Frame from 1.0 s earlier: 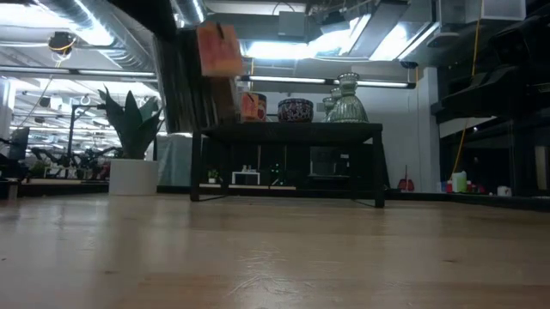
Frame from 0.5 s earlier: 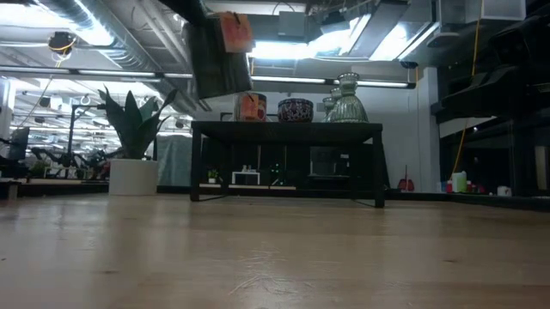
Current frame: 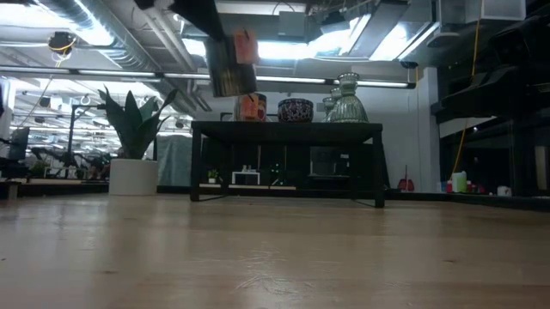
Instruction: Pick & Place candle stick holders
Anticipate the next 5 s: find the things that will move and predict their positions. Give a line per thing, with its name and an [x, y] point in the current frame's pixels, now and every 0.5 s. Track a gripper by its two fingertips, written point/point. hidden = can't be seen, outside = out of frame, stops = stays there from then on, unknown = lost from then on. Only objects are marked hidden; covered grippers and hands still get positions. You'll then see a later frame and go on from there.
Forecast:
ribbed silver candle holder with orange tag: [230, 65] [237, 86] [241, 98] [239, 97] [237, 97] [235, 96] [235, 96] [235, 96] [241, 100] stops
robot's left gripper: [222, 39]/[222, 39] [238, 62]/[238, 62] [239, 78]/[239, 78] [237, 78]/[237, 79] [241, 66]/[240, 66] [239, 64]/[238, 66] [238, 54]/[236, 57] [231, 85]/[228, 86] [236, 90]/[235, 93] [212, 86]/[210, 87] [154, 113]/[150, 112]

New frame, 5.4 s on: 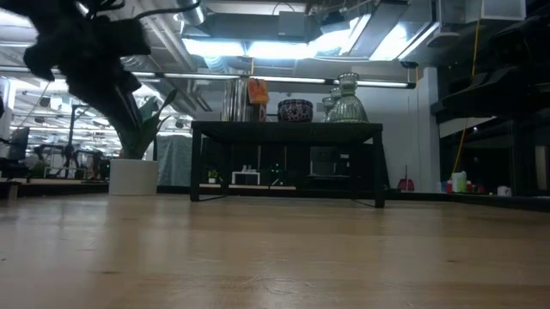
robot's left gripper: [138, 129]/[134, 129] [148, 143]/[143, 144] [143, 144]/[137, 146] [136, 128]/[131, 128] [147, 98]/[143, 98] [143, 67]/[139, 65] [130, 62]/[124, 60] stops

